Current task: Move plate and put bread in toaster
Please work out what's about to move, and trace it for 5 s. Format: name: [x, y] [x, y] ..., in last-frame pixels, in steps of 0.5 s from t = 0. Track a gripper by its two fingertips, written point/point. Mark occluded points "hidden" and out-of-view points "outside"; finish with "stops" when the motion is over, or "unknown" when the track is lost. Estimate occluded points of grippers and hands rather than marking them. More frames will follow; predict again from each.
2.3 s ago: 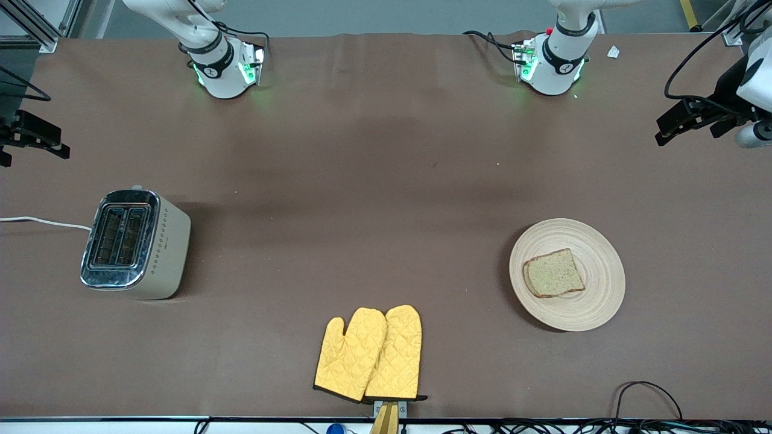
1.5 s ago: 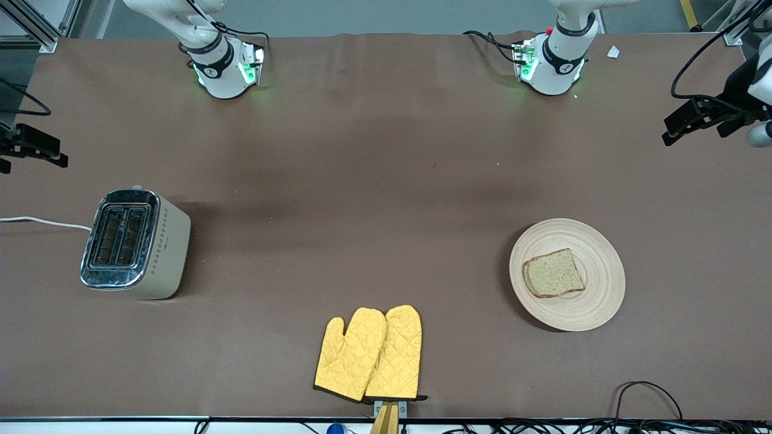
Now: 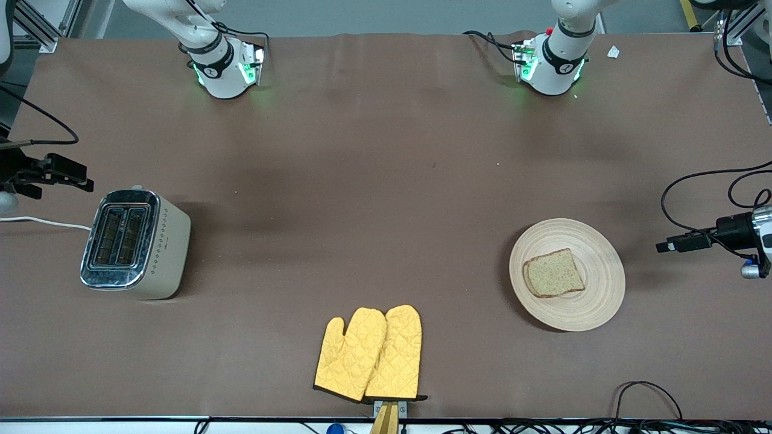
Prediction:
round wooden plate: [567, 274] [567, 274] [567, 274] [567, 274] [567, 274] [567, 274] [564, 277] [536, 278] [469, 265] [401, 245] [384, 241]
slice of bread: [554, 274] [554, 274] [554, 274] [554, 274] [554, 274] [553, 274] [549, 277] [520, 276] [455, 262] [388, 243] [370, 239]
robot's left gripper: [659, 249]/[668, 242] [643, 259]/[647, 256] [627, 261]/[630, 260] [615, 261]/[618, 260] [607, 260]/[609, 260] [606, 261]/[607, 261] [609, 265]/[609, 266] [594, 273]/[594, 274] [512, 259]/[513, 260] [437, 241]/[438, 242] [395, 227]/[397, 228]
robot's right gripper: [43, 194]/[91, 188] [57, 201]/[102, 194] [116, 231]/[156, 229] [181, 252]/[217, 252] [204, 264]/[237, 268] [232, 261]/[262, 266] [232, 261]/[262, 266] [230, 262]/[261, 266] [223, 263]/[255, 265] [203, 267]/[239, 266] [242, 255]/[277, 257]

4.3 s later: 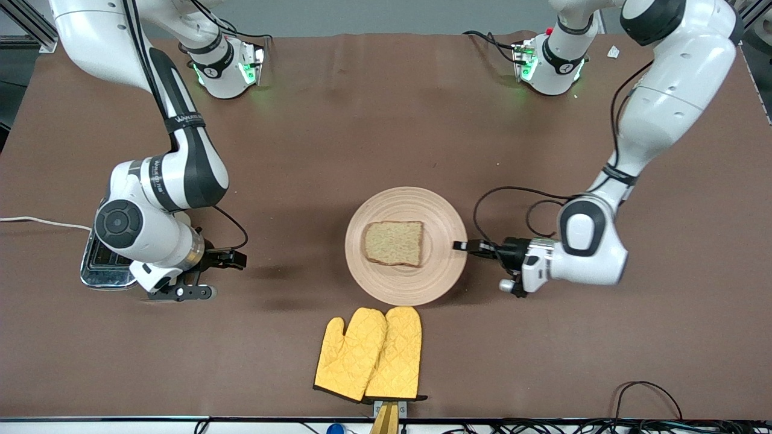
round wooden plate: [407, 246] [389, 242] [371, 239] [355, 235] [355, 235] [355, 235] [354, 236] [347, 239] stops
slice of bread: [393, 244] [376, 240] [358, 237] [341, 234] [341, 234] [342, 234] [343, 234] [336, 238] [332, 239] [274, 233] [176, 229]
robot's left gripper: [454, 244]/[455, 245] [402, 230]/[403, 231] [399, 232]/[406, 235] [457, 278]/[468, 273] [536, 291]/[555, 285] [607, 244]/[642, 239] [675, 210]/[725, 201] [705, 188]/[761, 176] [706, 179]/[761, 168] [689, 157]/[743, 148] [676, 144]/[727, 137]
robot's right gripper: [203, 267]/[240, 266] [223, 261]/[258, 262] [263, 250]/[296, 253] [298, 232]/[329, 237] [303, 231]/[325, 235] [307, 231]/[324, 234] [318, 230]/[333, 233] [308, 236]/[322, 239] [312, 237]/[315, 238] [250, 230]/[253, 230] [139, 212]/[142, 213]

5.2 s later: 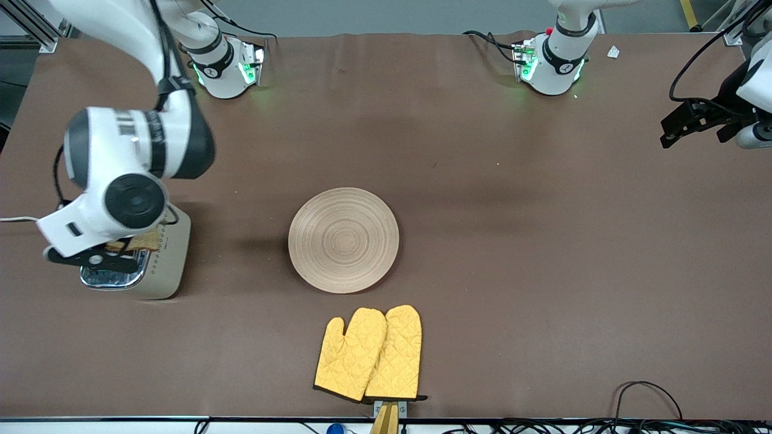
slice of bread: [131, 233] [121, 238] [112, 242] [117, 242] [121, 243] [125, 243] stops
robot's right gripper: [95, 218]/[98, 219] [48, 225]/[52, 226] [56, 233]/[60, 233] [62, 233]/[66, 233] [75, 234]/[78, 234] [90, 240]/[93, 241] [104, 245]/[106, 245] [117, 238]/[119, 239] [126, 236]/[128, 237] [117, 232]/[134, 236] [83, 223]/[133, 233]

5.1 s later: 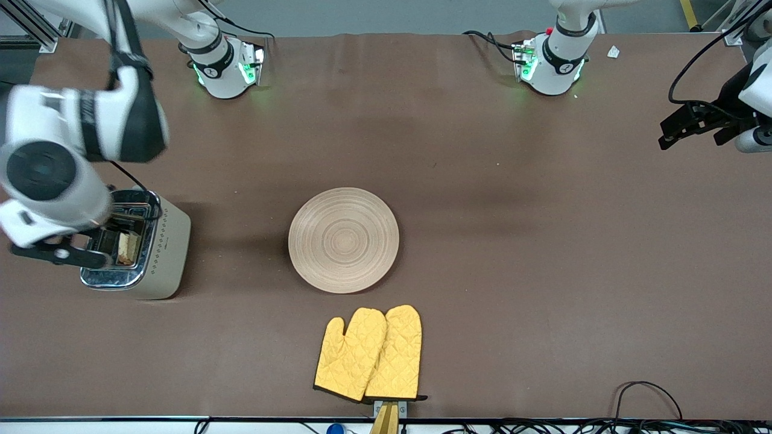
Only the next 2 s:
robot's right gripper: [73, 219]/[125, 230] [13, 184]/[65, 190] [14, 179]/[64, 182] stops

